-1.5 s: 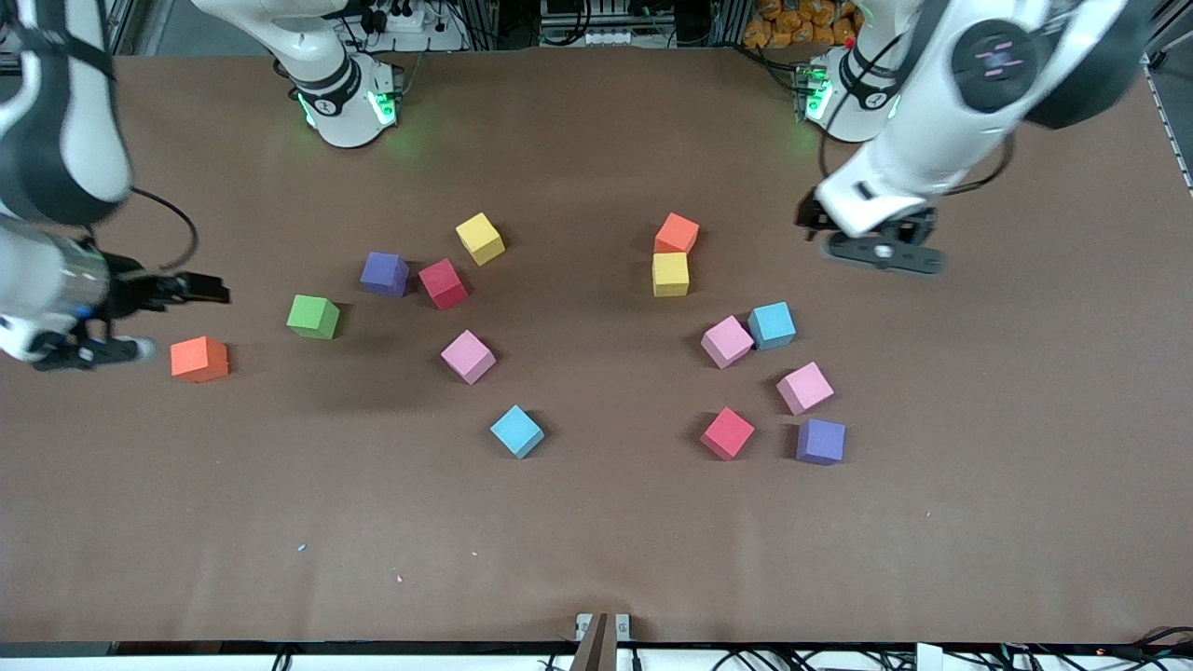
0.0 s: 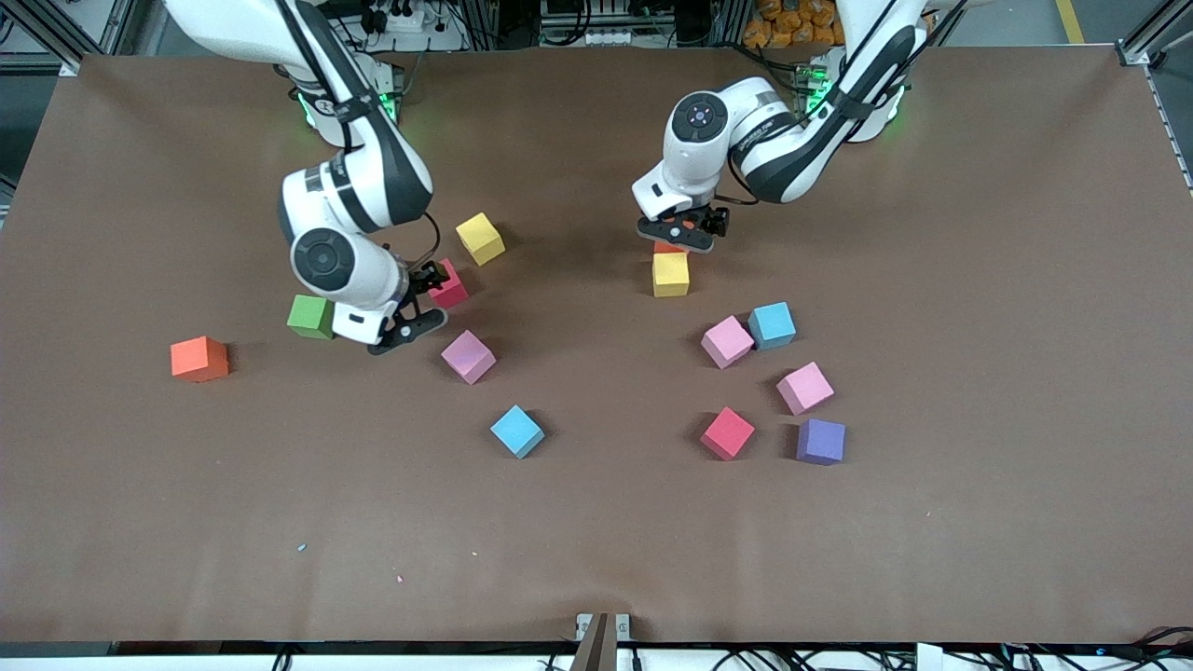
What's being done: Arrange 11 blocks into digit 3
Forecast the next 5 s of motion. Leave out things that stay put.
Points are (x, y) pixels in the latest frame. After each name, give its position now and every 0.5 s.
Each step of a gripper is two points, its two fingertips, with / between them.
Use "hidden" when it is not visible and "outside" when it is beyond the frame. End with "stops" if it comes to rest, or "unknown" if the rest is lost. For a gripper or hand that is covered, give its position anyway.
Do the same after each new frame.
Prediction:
orange cube: (677, 235) (675, 235) (674, 235) (655, 233) (621, 227) (606, 234) (601, 240) (594, 242) (589, 242) (589, 242) hidden
crimson cube: (444, 283) (444, 283) (444, 283) (444, 283) (442, 285) (417, 292) (403, 295) (397, 297) (394, 299) (391, 300) (401, 293)
robot's left gripper: (661, 226)/(706, 237) (656, 225)/(700, 239) (658, 227)/(696, 239) (652, 229)/(677, 235) (610, 215)/(636, 218) (592, 224)/(618, 224) (586, 230)/(613, 228) (576, 236)/(603, 235) (569, 237)/(609, 236) (563, 251)/(611, 247) (600, 288)/(649, 279)
robot's right gripper: (390, 308)/(435, 285) (417, 293)/(459, 271) (417, 290)/(459, 269) (419, 292)/(460, 273) (427, 286)/(452, 274) (401, 290)/(426, 275) (388, 300)/(413, 282) (383, 303)/(407, 285) stops

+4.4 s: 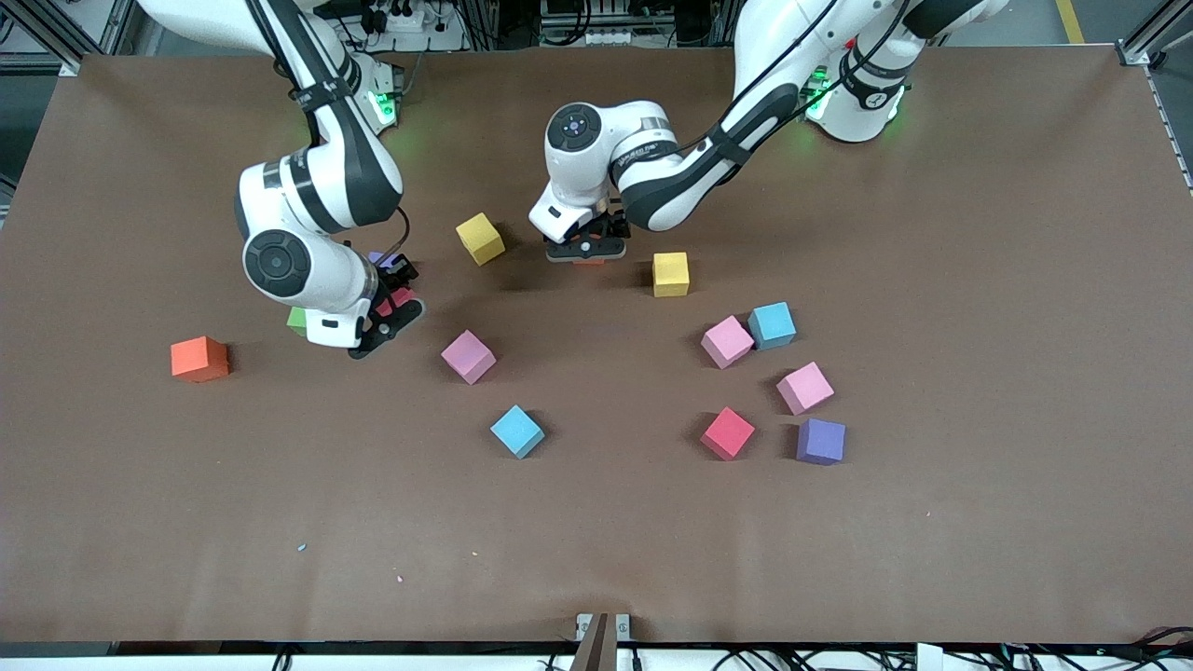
crimson cube: (391, 300) (391, 299) (430, 274) (469, 249) (507, 224) (534, 214) (540, 223) (545, 231) (551, 232) (556, 237) (557, 241)
robot's left gripper: (565, 247)/(611, 244) (581, 277)/(631, 268) (625, 288)/(673, 280) (642, 274)/(689, 267) (656, 273)/(703, 266) (652, 272)/(699, 266) (652, 271)/(698, 265) (661, 273)/(689, 268) (668, 284)/(691, 271) (661, 279)/(677, 259) (655, 283)/(665, 260)
robot's right gripper: (380, 304)/(404, 285) (377, 305)/(401, 286) (391, 305)/(411, 281) (428, 288)/(439, 259) (502, 238)/(505, 209) (523, 228)/(527, 201) (531, 236)/(535, 211) (536, 245)/(539, 220) (544, 246)/(546, 221) (549, 252)/(551, 228) (551, 257)/(553, 233)

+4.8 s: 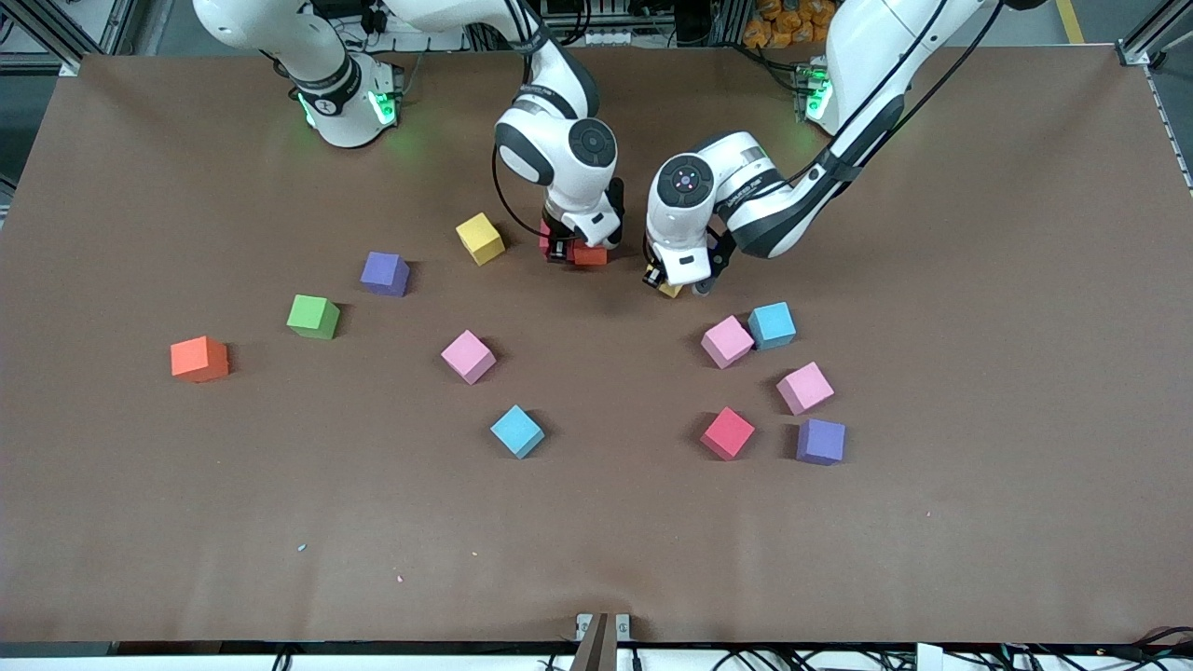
yellow cube: (667, 276) (660, 278) (657, 277) (645, 272) (632, 252) (630, 249) stops
yellow cube: (481, 239) (481, 239) (481, 239) (481, 239) hidden hidden hidden (487, 240) (484, 246) (474, 266) (480, 280)
robot's left gripper: (660, 280)/(673, 258) (655, 283)/(663, 259) (652, 283)/(660, 259) (642, 280)/(646, 255) (629, 263)/(629, 239) (629, 261)/(627, 237) (625, 255)/(623, 231) (623, 252)/(621, 228) (622, 254)/(621, 232) (621, 257)/(619, 235) (618, 260)/(616, 221)
robot's right gripper: (550, 255)/(552, 231) (551, 259)/(553, 233) (554, 261)/(557, 218) (506, 270)/(518, 226) (461, 269)/(487, 230) (461, 260)/(491, 225) (469, 255)/(498, 222) (470, 254)/(495, 227) (475, 253)/(495, 236) (456, 271)/(481, 257) (464, 276)/(492, 268)

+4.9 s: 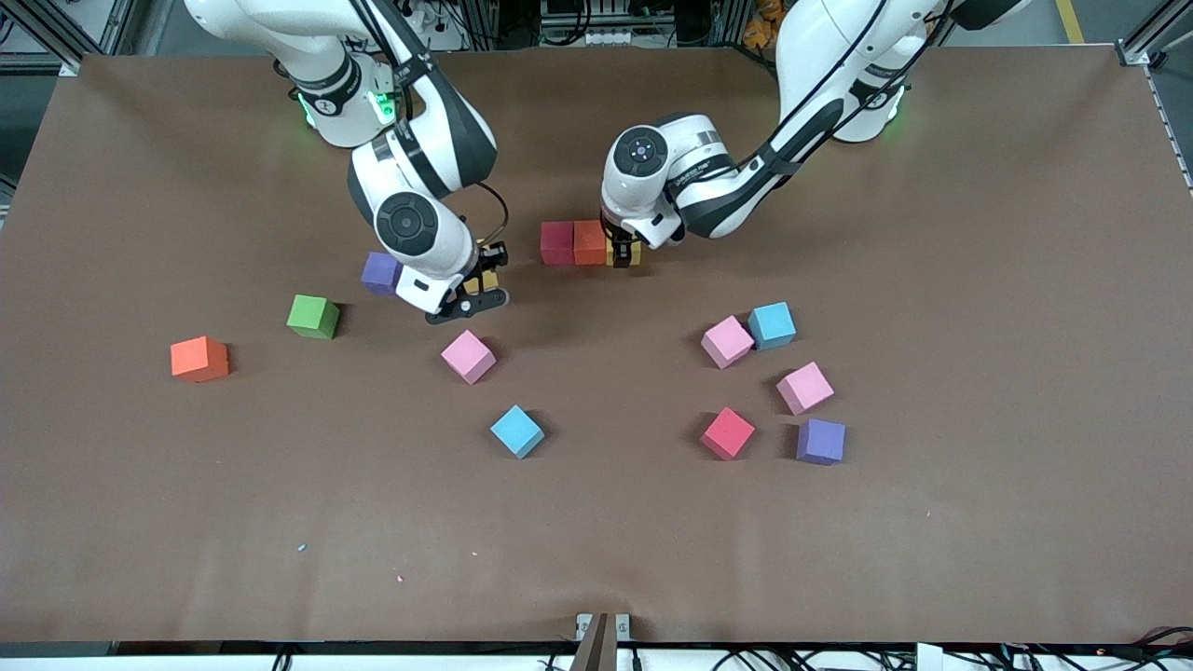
yellow cube: (477, 280) (504, 283) (530, 286) (556, 289) (557, 291) (557, 287) stops
robot's left gripper: (618, 259)/(616, 223) (617, 265)/(614, 221) (628, 273)/(625, 228) (700, 329)/(700, 280) (770, 385)/(782, 334) (758, 420)/(775, 370) (733, 428)/(754, 380) (738, 446)/(760, 399) (731, 455)/(756, 410) (728, 459)/(752, 415) (721, 457)/(742, 421)
robot's right gripper: (462, 276)/(490, 267) (501, 280)/(530, 278) (530, 290)/(558, 289) (548, 283)/(576, 280) (545, 288)/(572, 284) (541, 285)/(568, 281) (542, 285)/(569, 280) (542, 284)/(569, 280) (543, 284)/(569, 280) (533, 279)/(579, 272) (496, 297)/(544, 285)

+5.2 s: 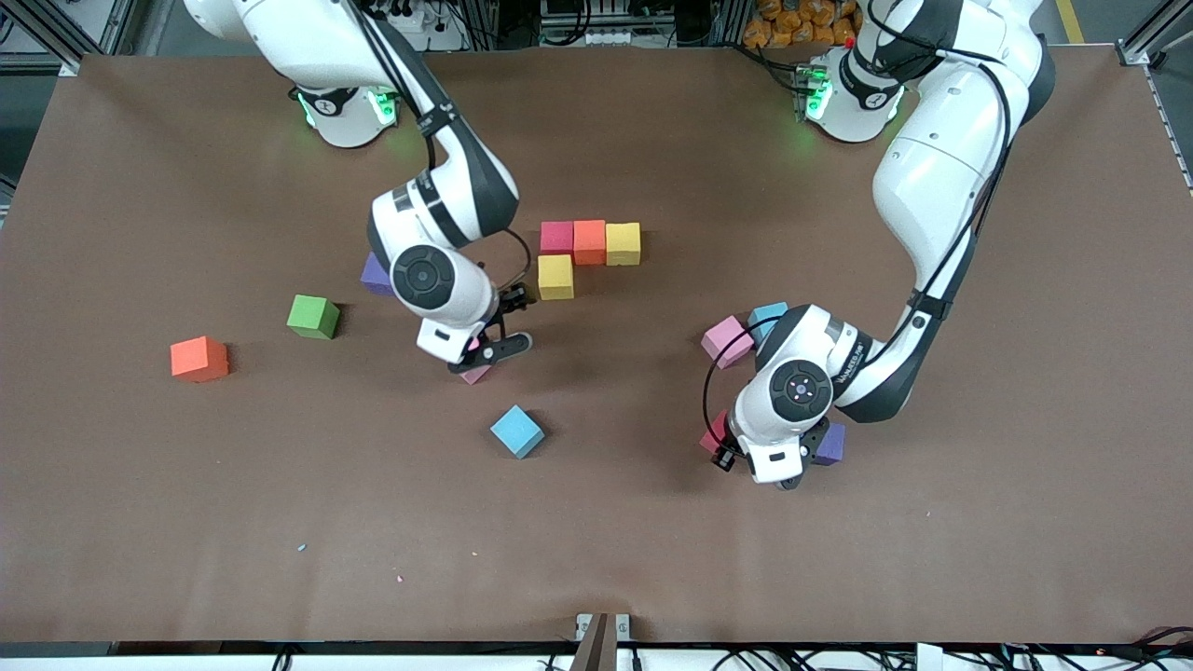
pink cube: (468, 356) (468, 356) (474, 356) (475, 356) (494, 348) (525, 336) (547, 326) (555, 322) stops
crimson cube: (725, 434) (728, 441) (747, 418) (758, 346) (738, 337) (727, 336) (722, 334) (723, 336) stops
robot's left gripper: (723, 454)/(738, 427) (726, 462)/(740, 434) (751, 443)/(759, 407) (769, 369)/(769, 330) (745, 357)/(747, 319) (735, 361)/(736, 324) (729, 353)/(731, 317) (729, 356)/(731, 320) (732, 357)/(733, 321) (733, 358)/(735, 321) (742, 362)/(742, 326)
robot's right gripper: (471, 325)/(518, 307) (455, 365)/(497, 335) (456, 380)/(494, 348) (453, 376)/(490, 346) (473, 359)/(502, 343) (515, 331)/(546, 322) (533, 323)/(564, 320) (539, 324)/(570, 321) (542, 316)/(572, 313) stops

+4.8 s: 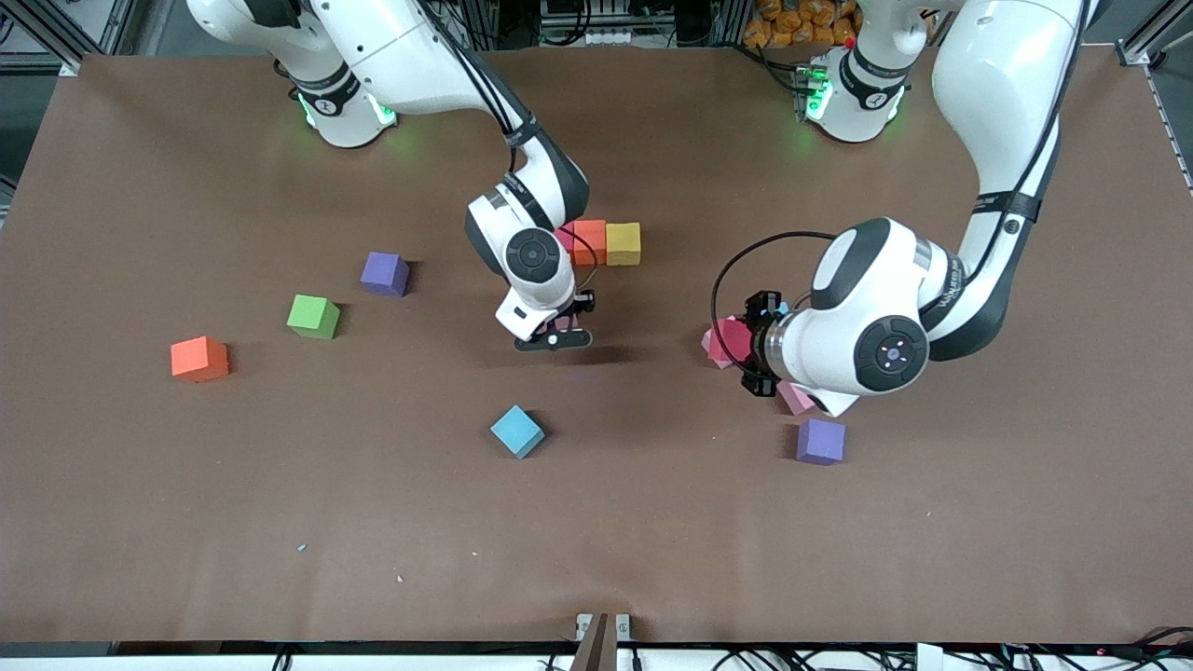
crimson cube: (731, 339) (731, 339) (727, 339) (723, 339) (694, 335) (664, 331) (635, 319) (617, 306) (608, 300) stops
robot's left gripper: (740, 361)/(741, 325) (740, 361)/(741, 325) (736, 359)/(737, 323) (726, 355)/(727, 319) (709, 363)/(704, 328) (672, 343)/(661, 311) (645, 333)/(634, 304) (626, 315)/(619, 287) (617, 310)/(611, 282) (614, 317)/(608, 289) (613, 321)/(608, 295)
robot's right gripper: (543, 315)/(573, 312) (536, 314)/(582, 310) (520, 329)/(569, 321) (495, 378)/(542, 355) (497, 426)/(541, 396) (489, 455)/(530, 422) (495, 456)/(534, 422) (492, 464)/(533, 430) (498, 459)/(538, 426) stops

